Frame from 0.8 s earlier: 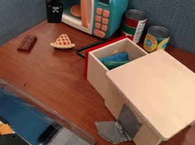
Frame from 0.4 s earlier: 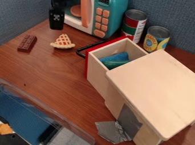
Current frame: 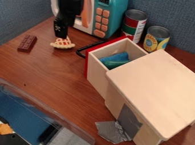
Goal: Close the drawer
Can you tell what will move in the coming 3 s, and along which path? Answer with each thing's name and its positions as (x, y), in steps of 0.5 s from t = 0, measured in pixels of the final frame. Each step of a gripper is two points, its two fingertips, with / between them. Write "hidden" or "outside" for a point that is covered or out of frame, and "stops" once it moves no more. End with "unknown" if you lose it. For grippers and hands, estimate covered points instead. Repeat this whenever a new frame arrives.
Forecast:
wooden drawer with red front: (119, 69) (119, 69) (119, 69) (119, 69) (128, 77) (139, 88) (146, 94)
black robot gripper: (61, 38)/(71, 26) (66, 39)/(79, 30) (70, 44)/(85, 35) (72, 52)/(87, 43) (79, 63)/(93, 55) (87, 76)/(101, 66) (92, 83)/(105, 74)

